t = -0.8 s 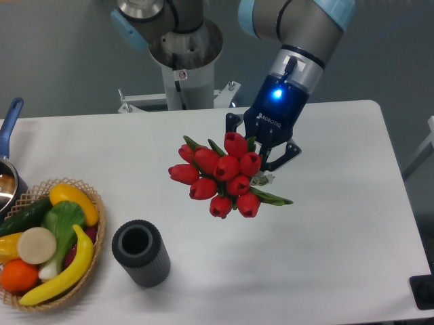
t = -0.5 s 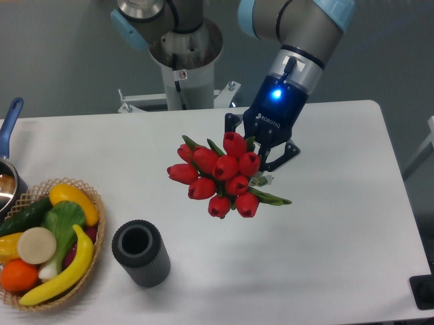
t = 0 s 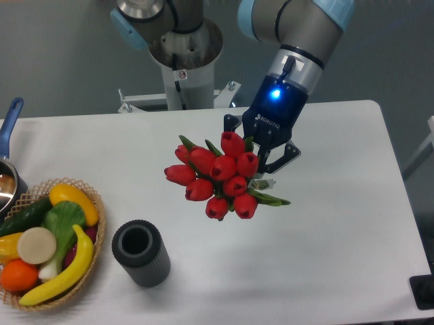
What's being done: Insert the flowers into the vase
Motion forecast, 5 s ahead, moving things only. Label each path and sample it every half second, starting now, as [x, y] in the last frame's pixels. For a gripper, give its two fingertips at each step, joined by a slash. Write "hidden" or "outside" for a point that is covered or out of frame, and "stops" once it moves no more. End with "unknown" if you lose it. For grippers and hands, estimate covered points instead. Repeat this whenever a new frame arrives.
red tulip bouquet: [222, 176] [197, 173] [157, 161] [118, 150] [92, 157] [85, 177] [93, 193] [103, 210] [111, 221] [116, 227] [119, 232]
gripper: [244, 190]/[228, 181] [216, 193]/[200, 182] [176, 187]/[163, 172] [126, 178]/[115, 161] [99, 195]/[91, 177] [98, 210]/[90, 192] [103, 219]/[95, 200] [112, 232]/[104, 214] [120, 239]/[112, 222] [124, 243]/[116, 226] [128, 248]/[119, 230]

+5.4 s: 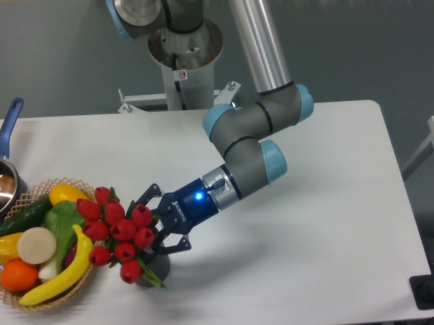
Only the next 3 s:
red tulip bouquet: [123, 237] [128, 240] [133, 243] stops
gripper: [133, 253]/[121, 230] [146, 257]/[126, 217] [151, 254]/[130, 215] [165, 234]/[141, 200] [256, 183]/[219, 164] [311, 130]/[273, 114] [320, 101]/[294, 75]

